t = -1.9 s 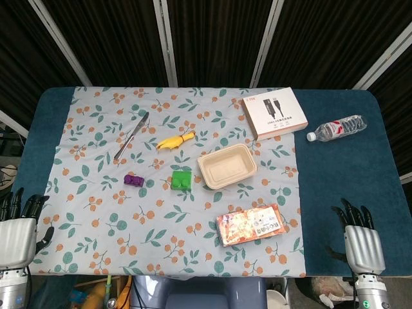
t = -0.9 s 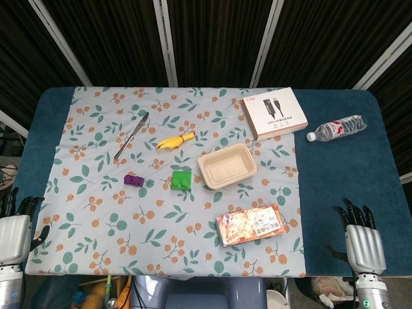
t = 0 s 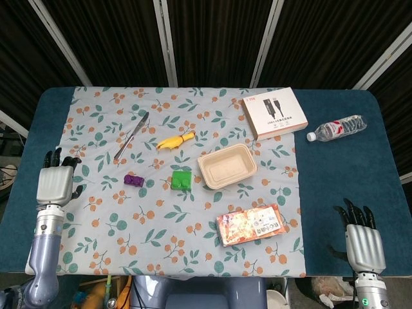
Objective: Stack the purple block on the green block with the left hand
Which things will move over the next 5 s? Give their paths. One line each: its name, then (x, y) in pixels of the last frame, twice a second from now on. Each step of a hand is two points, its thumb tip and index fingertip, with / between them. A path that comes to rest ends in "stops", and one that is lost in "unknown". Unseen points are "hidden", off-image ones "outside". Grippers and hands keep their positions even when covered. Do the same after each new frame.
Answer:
left robot hand: (80, 187)/(80, 161) (103, 182)/(104, 157) (118, 181)/(124, 160) (126, 183)/(132, 165) (130, 184)/(136, 166) (132, 184)/(139, 167) (134, 185)/(141, 169) (132, 186)/(139, 170) stops

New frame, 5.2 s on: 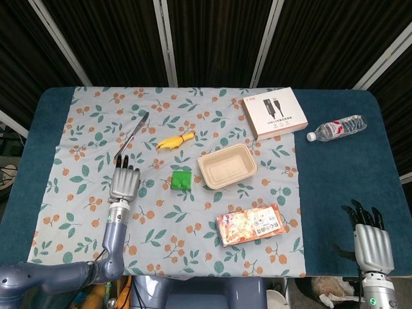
left robot hand: (131, 186)/(136, 173) (131, 186)/(136, 173) (131, 185)/(136, 171) (132, 180)/(137, 165) (140, 176)/(146, 160) (162, 178)/(168, 162) (171, 181)/(178, 166) (174, 184)/(180, 169) (175, 184)/(182, 169) (181, 184)/(186, 169) (182, 185)/(188, 171)

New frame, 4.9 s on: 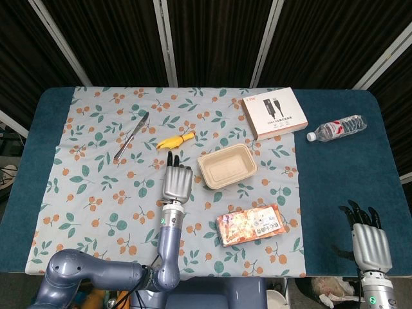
left robot hand: (182, 185)/(188, 171) (184, 186)/(190, 171) (183, 186)/(189, 171) (183, 186)/(189, 172) (183, 187)/(190, 172) (182, 186)/(190, 170) (180, 186)/(187, 167) (178, 187)/(185, 166) (169, 187)/(175, 163) (133, 196)/(137, 169) (78, 220)/(74, 185)
right robot hand: (332, 245)/(339, 207) (333, 245)/(340, 206) (332, 245)/(339, 207) (332, 245)/(339, 207) (331, 246)/(338, 207) (330, 247)/(337, 207) (330, 247)/(337, 207) (330, 247)/(337, 208) (330, 247)/(337, 208) (329, 248)/(335, 208) (325, 247)/(331, 208)

